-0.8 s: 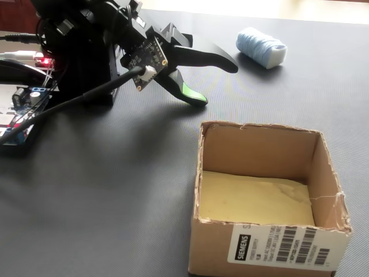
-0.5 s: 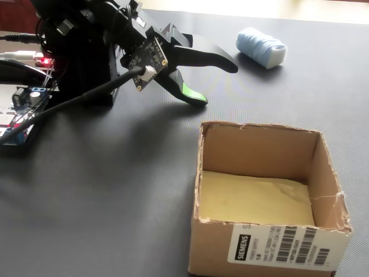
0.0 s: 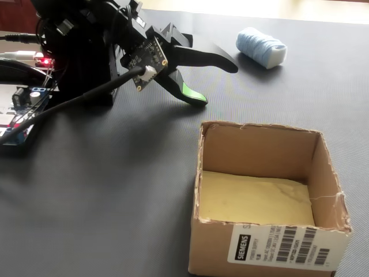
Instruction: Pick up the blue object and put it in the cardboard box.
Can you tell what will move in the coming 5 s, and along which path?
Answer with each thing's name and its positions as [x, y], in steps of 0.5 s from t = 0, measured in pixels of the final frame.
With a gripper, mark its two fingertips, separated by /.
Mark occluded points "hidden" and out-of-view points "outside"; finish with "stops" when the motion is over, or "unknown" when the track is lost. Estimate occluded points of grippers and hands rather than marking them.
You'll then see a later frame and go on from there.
black robot gripper: [206, 103]/[237, 70] [206, 103]/[237, 70] [206, 103]/[237, 70] [206, 103]/[237, 70] [206, 103]/[237, 70] [206, 96]/[235, 62] [204, 86]/[229, 50] [198, 74]/[220, 37] [204, 67]/[225, 32] [224, 60]/[249, 28] [242, 55]/[269, 26]

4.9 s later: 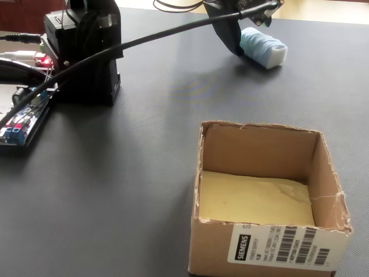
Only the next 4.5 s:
light blue yarn spool: [262, 48] [266, 44] [270, 40] [285, 23] [292, 16] [285, 91] [277, 166] [273, 211] stops
black robot gripper: [241, 55]/[269, 25] [248, 54]/[272, 28] [256, 53]/[276, 30] [271, 38]/[292, 11] [278, 33]/[301, 1] [279, 52]/[305, 15] [280, 72]/[309, 28] [269, 86]/[299, 42] [239, 94]/[269, 57] [210, 102]/[240, 72]

